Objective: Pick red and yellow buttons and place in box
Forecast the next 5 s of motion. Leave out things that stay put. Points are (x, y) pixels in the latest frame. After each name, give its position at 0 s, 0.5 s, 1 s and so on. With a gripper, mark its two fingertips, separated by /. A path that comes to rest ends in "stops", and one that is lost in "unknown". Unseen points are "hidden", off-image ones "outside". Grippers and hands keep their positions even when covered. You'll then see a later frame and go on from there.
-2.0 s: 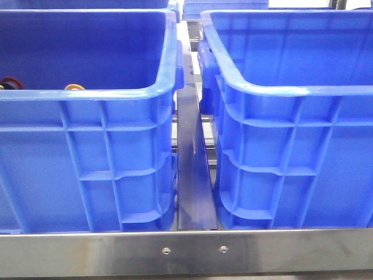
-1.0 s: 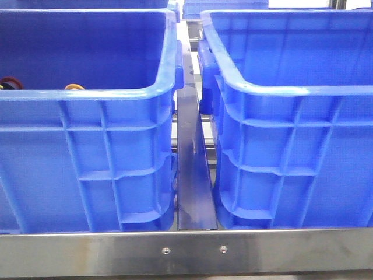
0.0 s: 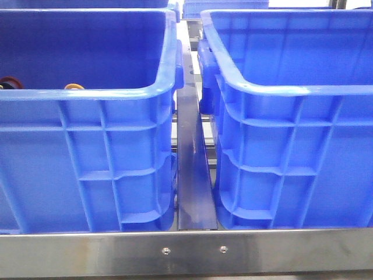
red mushroom push button: (5, 90) (5, 90) (5, 90) (5, 78) (6, 38) (39, 16) (93, 16) (132, 17) (143, 17) stops
left gripper: outside (0, 98)/(14, 94) (0, 105)/(10, 103) (0, 97)/(12, 95) (0, 54)/(13, 51) (36, 34)/(53, 27) (97, 41)/(121, 25) (138, 45)/(167, 25) (150, 47)/(180, 26) stops

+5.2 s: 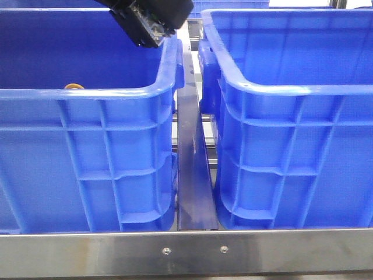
red mushroom push button: (143, 17) (143, 17) (163, 11) (249, 2) (309, 16) (303, 46) (297, 76) (294, 87) stops
left gripper: (150, 47)/(180, 26) (150, 47)/(180, 26) (149, 41)/(182, 23) (140, 27)/(195, 23) (140, 27)/(195, 23) (140, 27)/(195, 22) (140, 27)/(195, 22) (140, 27)/(195, 22) (140, 27)/(195, 23) (138, 29)/(194, 25) (46, 32)/(101, 28)
right gripper: outside (195, 8)/(198, 0) (178, 3)/(181, 0) outside outside outside (283, 76)/(308, 76) (280, 74)/(310, 74) (275, 60)/(316, 62) outside outside

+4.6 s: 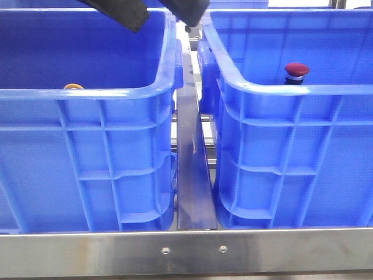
yellow mushroom push button: (71, 95) (71, 95) (71, 95) hidden (75, 90) (87, 23) (167, 2) (186, 3) (186, 6) (186, 7) (204, 5)
left gripper: (138, 30)/(194, 25) (23, 32)/(77, 28) (10, 84)/(62, 80) (28, 110)/(73, 107) (45, 107)/(72, 104) (70, 41)/(90, 35) (156, 18)/(177, 5) (177, 21)/(201, 4) (177, 27)/(204, 7) (178, 30)/(206, 9) (165, 23)/(198, 8)
right gripper: outside outside outside outside outside outside outside outside outside (222, 1)/(224, 0) (210, 0)/(213, 0)

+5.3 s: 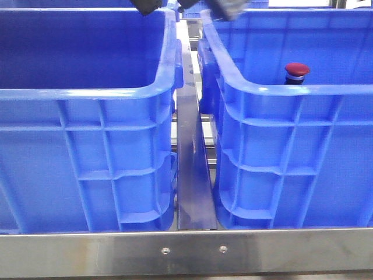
yellow mushroom push button: (230, 3) (351, 20) (372, 65) (361, 87) stops
right gripper: outside (350, 2)/(371, 3) outside (356, 66)/(372, 69) (347, 62)/(372, 65) (341, 59)/(372, 61) outside outside outside outside outside

